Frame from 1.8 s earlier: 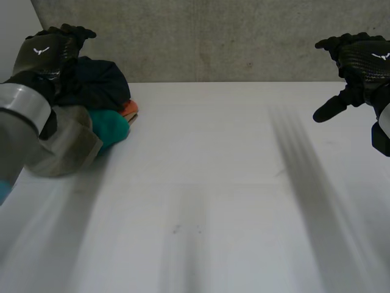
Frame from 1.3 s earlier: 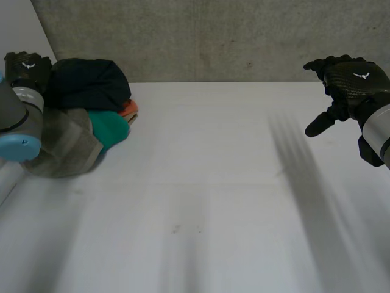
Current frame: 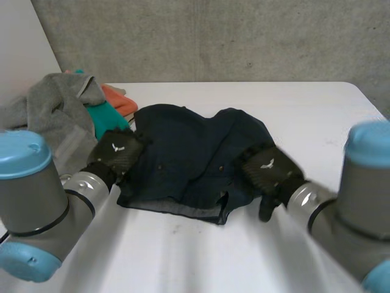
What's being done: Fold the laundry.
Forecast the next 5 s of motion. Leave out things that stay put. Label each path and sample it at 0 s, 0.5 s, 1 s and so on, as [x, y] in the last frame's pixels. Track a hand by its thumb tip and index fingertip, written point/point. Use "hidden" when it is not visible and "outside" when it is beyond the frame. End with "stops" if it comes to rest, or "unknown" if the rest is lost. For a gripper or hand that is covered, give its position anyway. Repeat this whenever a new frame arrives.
dark navy shorts: [196, 162] [202, 158] [214, 164] [227, 173] [241, 181] [245, 162] [248, 116] [240, 106] [227, 164] [231, 171] [228, 170]
left robot hand: [140, 177]/[150, 140] [145, 179]/[157, 151] [144, 179]/[159, 147] [142, 179]/[160, 140] [139, 179]/[161, 133] [140, 137]/[155, 104] [140, 96]/[149, 76] outside [152, 93]/[161, 32] [172, 220]/[187, 171] [164, 228]/[180, 183]
right robot hand: [264, 219]/[235, 165] [253, 192]/[236, 160] [261, 189]/[245, 159] [273, 192]/[255, 159] [285, 196]/[266, 159] [282, 170]/[268, 139] [277, 143]/[267, 119] outside [285, 112]/[278, 64] [317, 195]/[288, 157] [310, 198]/[284, 166]

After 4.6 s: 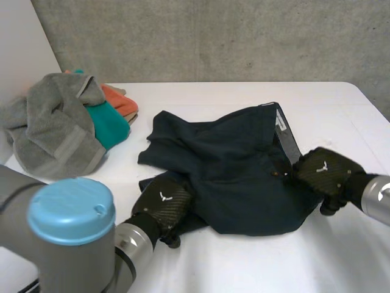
dark navy shorts: [232, 172] [227, 170] [222, 168] [221, 167] [221, 167] [216, 161] [220, 146] [223, 131] [221, 146] [216, 169] [211, 192]
left robot hand: [175, 245]/[193, 198] [162, 224]/[177, 179] [148, 202]/[161, 160] [148, 222]/[166, 184] [152, 203]/[168, 183] [147, 172]/[157, 142] [134, 135]/[143, 112] [120, 98]/[128, 82] [117, 141]/[130, 122] [118, 204]/[137, 180] [119, 267]/[143, 237]
right robot hand: [324, 211]/[291, 176] [307, 195]/[282, 163] [290, 179]/[274, 151] [280, 169]/[267, 145] [280, 174]/[268, 150] [308, 189]/[282, 147] [316, 141]/[297, 112] [324, 94]/[311, 77] [321, 124]/[305, 106] [315, 173]/[293, 152] [309, 223]/[282, 197]

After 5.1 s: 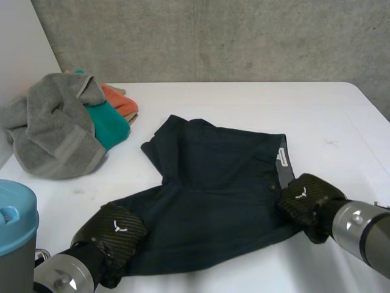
dark navy shorts: [210, 197] [207, 197] [203, 198] [199, 199] [203, 195] [202, 196] [212, 185] [223, 176] [232, 173] [241, 169] [229, 172]
left robot hand: [119, 280]/[144, 248] [121, 243]/[142, 212] [124, 207]/[141, 175] [127, 171]/[139, 138] [143, 255]/[158, 219] [154, 289]/[169, 258] [162, 192]/[175, 169] [162, 139]/[173, 111] [155, 135]/[168, 92] [149, 132]/[163, 73] [173, 145]/[186, 89]
right robot hand: [308, 233]/[280, 206] [303, 230]/[276, 202] [298, 226]/[272, 198] [292, 223]/[268, 194] [292, 198]/[274, 169] [304, 202]/[284, 173] [297, 174]/[280, 151] [290, 154]/[275, 135] [287, 145]/[274, 127] [283, 137]/[272, 120] [267, 151]/[251, 117]

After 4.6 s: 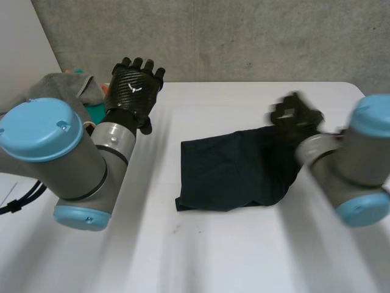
dark navy shorts: [243, 168] [225, 173] [214, 176] [214, 177] [224, 173] [279, 151] [333, 129] [356, 122] [358, 125] stops
gray towel: [56, 128] [56, 128] [56, 128] [56, 128] [56, 128] [56, 128] [56, 128] [56, 128] [58, 124] [94, 120] [206, 173]
left robot hand: [147, 131]/[161, 70] [179, 148]/[193, 94] [202, 161]/[220, 109] [209, 168]/[242, 111] [215, 173]/[259, 110] [216, 168]/[261, 103] [218, 163]/[263, 95] [157, 135]/[184, 73] [75, 93]/[77, 45] [100, 86]/[102, 57] [190, 176]/[203, 130]
right robot hand: [283, 136]/[271, 118] [263, 155]/[246, 117] [252, 174]/[234, 123] [254, 192]/[240, 142] [266, 201]/[256, 154] [316, 175]/[309, 139] [366, 150]/[361, 125] [352, 149]/[338, 116] [307, 165]/[279, 116] [311, 176]/[282, 127] [305, 170]/[280, 119]

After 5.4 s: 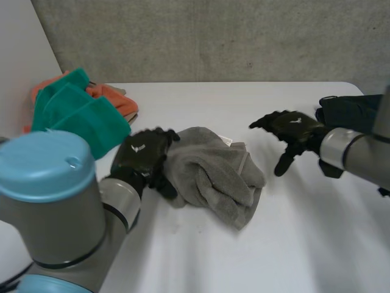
gray towel: [205, 172] [204, 172] [204, 110] [182, 165] [180, 169] [194, 169] [192, 169] [189, 170] [187, 150] [183, 52] [191, 108]
left robot hand: [173, 196]/[178, 137] [211, 207]/[212, 176] [158, 104]/[162, 72] [140, 157]/[140, 132] [183, 190]/[190, 145] [191, 198]/[197, 157] [167, 181]/[175, 147] [143, 164]/[152, 137] [123, 134]/[133, 113] [122, 54]/[130, 34] [124, 136]/[133, 109]
right robot hand: [277, 174]/[250, 126] [250, 176]/[233, 159] [275, 88]/[264, 65] [234, 162]/[218, 143] [227, 189]/[205, 146] [261, 194]/[241, 148] [270, 172]/[253, 137] [280, 150]/[264, 125] [289, 117]/[276, 101] [297, 44]/[288, 21] [299, 109]/[287, 85]

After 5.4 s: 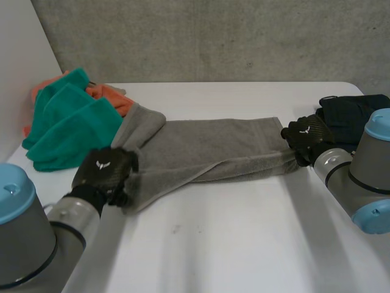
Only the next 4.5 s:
gray towel: [198, 152] [197, 150] [201, 134] [212, 151] [212, 82] [211, 90] [224, 174] [225, 173] [224, 161] [217, 162]
left robot hand: [126, 202]/[135, 170] [120, 212]/[126, 179] [99, 153]/[105, 131] [96, 142]/[104, 124] outside [125, 154]/[133, 136] [108, 213]/[125, 188] [131, 164]/[141, 145] [141, 128]/[152, 103] [134, 131]/[146, 91]
right robot hand: [300, 162]/[285, 137] [303, 161]/[288, 135] [317, 134]/[306, 111] [338, 126]/[322, 107] outside [314, 146]/[302, 124] [356, 194]/[331, 174] [328, 163]/[313, 145] [320, 129]/[308, 106] [327, 146]/[310, 116]

